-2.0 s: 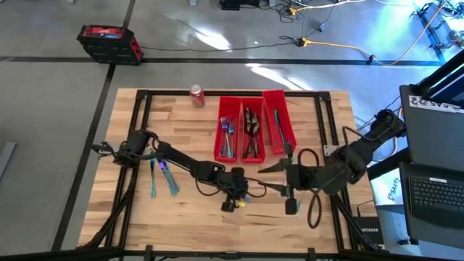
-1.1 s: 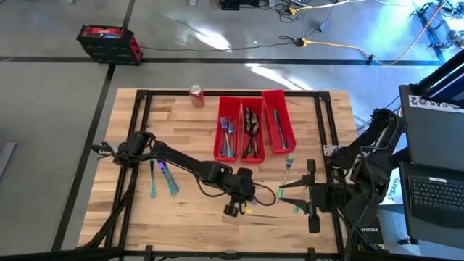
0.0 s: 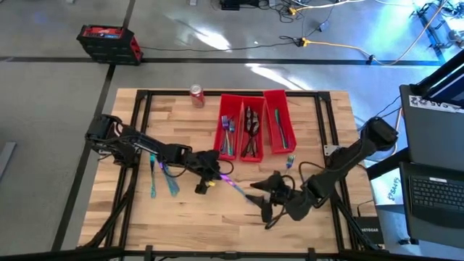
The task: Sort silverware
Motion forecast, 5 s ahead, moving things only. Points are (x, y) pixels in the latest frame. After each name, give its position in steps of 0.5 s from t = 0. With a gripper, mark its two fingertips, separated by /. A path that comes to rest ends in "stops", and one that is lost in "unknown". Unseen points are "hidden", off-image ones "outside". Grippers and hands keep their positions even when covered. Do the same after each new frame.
iridescent table knife: (233, 185) (234, 185) (235, 186) (235, 187) (236, 187) (237, 188) (237, 193) (239, 197) stops
robot's left gripper: (222, 179)/(222, 179) (219, 182)/(219, 182) (219, 174)/(219, 174) (223, 173)/(223, 173) (224, 175)/(224, 175) (227, 177)/(227, 177) (224, 187)/(224, 187) (223, 190)/(223, 190) (221, 195)/(221, 195) stops
robot's right gripper: (246, 195)/(250, 186) (239, 201)/(245, 188) (238, 200)/(243, 189) (239, 205)/(243, 193) (239, 207)/(243, 194) (239, 207)/(243, 194) (242, 207)/(246, 195) (249, 216)/(254, 204) (250, 216)/(255, 205) (248, 213)/(252, 201) (241, 210)/(243, 197)

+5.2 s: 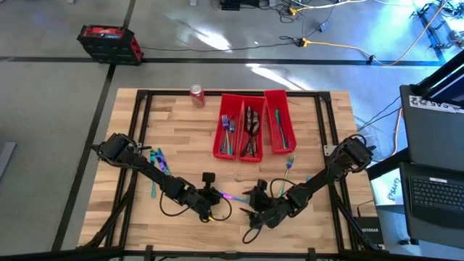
robot's right gripper: (239, 208)/(242, 194) (241, 202)/(245, 189) (244, 206)/(246, 193) (243, 208)/(245, 195) (248, 208)/(250, 198) (250, 207)/(252, 197) (252, 208)/(254, 198) stops

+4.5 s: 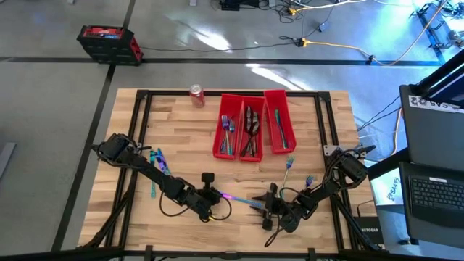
robot's left gripper: (221, 195)/(221, 195) (221, 195)/(221, 195) (221, 195)/(221, 195) (221, 195)/(221, 195) (221, 195)/(221, 195) (221, 196)/(221, 196) (223, 193)/(223, 194) (221, 176)/(221, 176) (213, 169)/(213, 169) (208, 167)/(208, 167) (195, 159)/(195, 159)

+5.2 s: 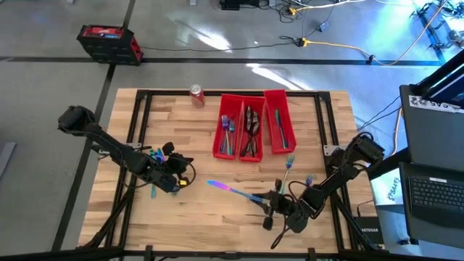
iridescent table knife: (236, 191) (241, 179) (250, 153) (264, 129) (278, 116) (286, 121) (281, 121) (277, 119) (277, 121) hidden hidden
robot's left gripper: (194, 159)/(194, 159) (194, 161)/(194, 161) (193, 162)/(193, 162) (193, 161)/(193, 161) (192, 161)/(192, 161) (192, 160)/(192, 160) (192, 160)/(192, 160) (192, 160)/(192, 160) (193, 165)/(193, 165) (196, 169)/(196, 169) (195, 173)/(195, 173)
robot's right gripper: (251, 199)/(252, 196) (255, 188)/(256, 186) (265, 167)/(267, 165) (274, 143)/(276, 141) (284, 130)/(286, 129) (290, 133)/(293, 132) (288, 133)/(290, 133) (280, 133)/(283, 132) (279, 127)/(282, 126) (274, 123)/(276, 123) (270, 123)/(273, 124)

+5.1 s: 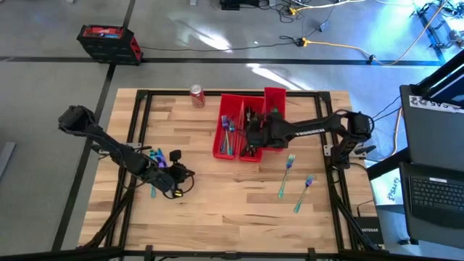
robot's right gripper: (271, 122)/(273, 122) (271, 124)/(274, 124) (271, 126)/(275, 126) (266, 125)/(271, 124) (247, 153)/(247, 153) (246, 164)/(246, 164) (245, 164)/(245, 164) (241, 158)/(241, 158) (241, 156)/(241, 156) (243, 156)/(243, 156) (246, 150)/(246, 150)

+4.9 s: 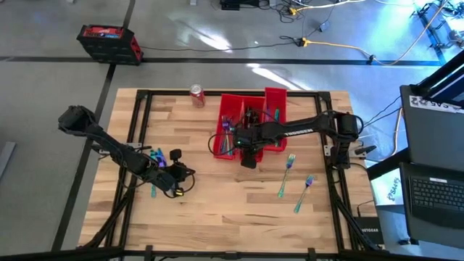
iridescent table knife: (168, 171) (168, 171) (168, 171) (168, 171) (168, 171) (168, 171) (170, 172) (173, 173) (178, 176) (188, 181) (208, 191)
robot's left gripper: (195, 172)/(195, 172) (196, 172)/(196, 172) (197, 184)/(197, 184) (181, 191)/(181, 191) (176, 181)/(176, 181) (174, 176)/(174, 176) (173, 178)/(173, 178) (176, 182)/(176, 182) (182, 185)/(182, 185) (193, 188)/(193, 188) (211, 200)/(211, 200)
robot's right gripper: (246, 150)/(246, 150) (249, 143)/(249, 143) (237, 151)/(237, 151) (212, 177)/(213, 172) (211, 189)/(210, 184) (212, 190)/(211, 184) (215, 192)/(214, 186) (216, 178)/(217, 172) (233, 158)/(234, 152) (242, 156)/(242, 149) (245, 158)/(246, 152)

